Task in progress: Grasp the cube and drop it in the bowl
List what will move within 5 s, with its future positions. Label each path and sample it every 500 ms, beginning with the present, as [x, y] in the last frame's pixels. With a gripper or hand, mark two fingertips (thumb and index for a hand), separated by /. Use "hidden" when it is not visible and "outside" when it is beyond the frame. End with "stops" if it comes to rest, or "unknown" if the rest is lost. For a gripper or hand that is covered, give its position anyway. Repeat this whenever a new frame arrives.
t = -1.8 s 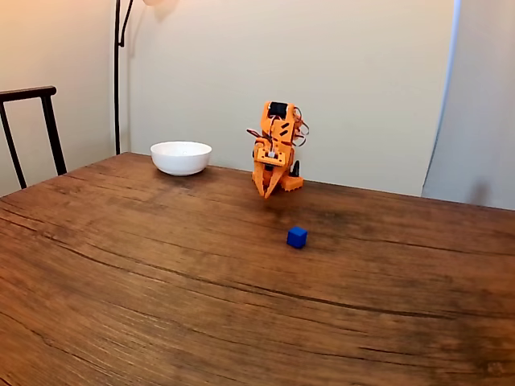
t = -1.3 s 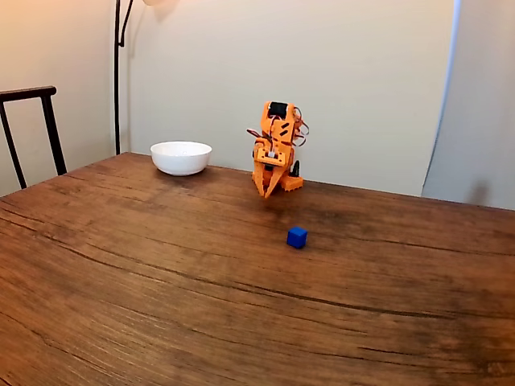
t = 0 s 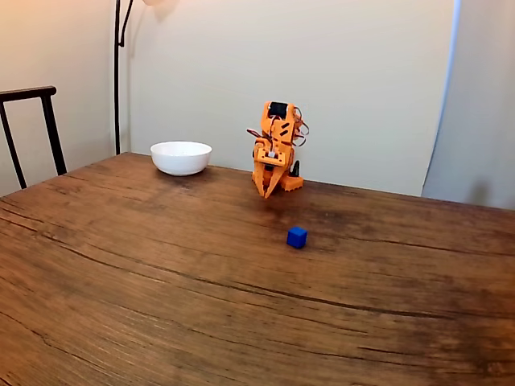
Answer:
gripper: [264, 191]/[264, 191] [268, 172]/[268, 172] [270, 128]/[270, 128] [272, 101]/[272, 101] [277, 129]/[277, 129] [302, 182]/[302, 182] [305, 211]/[305, 211] [311, 214]/[283, 212] [314, 229]/[279, 224] [317, 242]/[282, 236] [312, 247]/[279, 240]

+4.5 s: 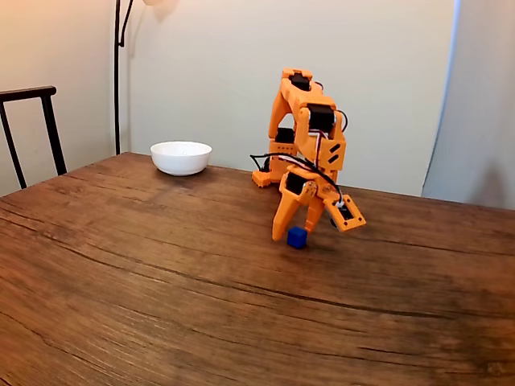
blue cube: [297, 237] [297, 237] [299, 237] [297, 224] [296, 211] [289, 192] [260, 148] [241, 116] [232, 108] [219, 107] [200, 120]
gripper: [317, 242]/[282, 236] [312, 247]/[279, 240] [311, 249]/[295, 245] [308, 248]/[296, 246] [310, 238]/[298, 236] [299, 202]/[287, 200] [259, 148]/[251, 149] [238, 114]/[233, 116] [226, 107]/[225, 110] [208, 101]/[211, 104] [189, 112]/[194, 116]

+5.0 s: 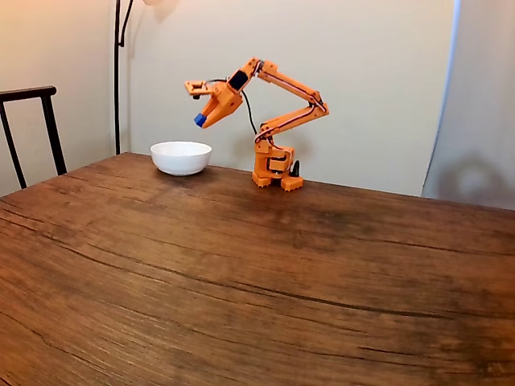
blue cube: [200, 120] [193, 133] [178, 149] hidden hidden hidden hidden hidden hidden hidden hidden
human hand: outside [513, 173]/[509, 165] [499, 179]/[492, 167] [505, 173]/[492, 157] outside outside outside outside outside outside outside
gripper: [189, 112]/[194, 116] [182, 122]/[187, 126] [167, 140]/[173, 144] [165, 139]/[181, 148] [175, 115]/[191, 125] [205, 111]/[209, 118] [243, 120]/[239, 120] [262, 119]/[262, 119] [265, 145]/[265, 145] [260, 170]/[260, 170] [261, 178]/[261, 178]

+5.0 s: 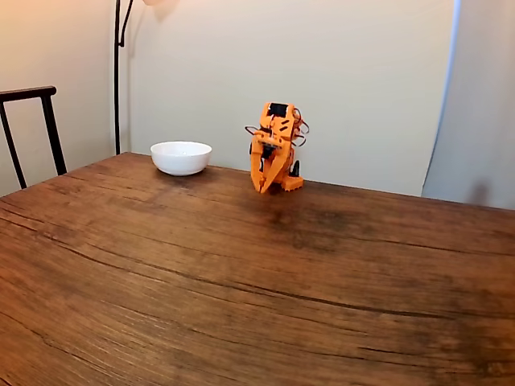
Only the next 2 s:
gripper: [261, 178]/[261, 178] [264, 191]/[264, 191] stops

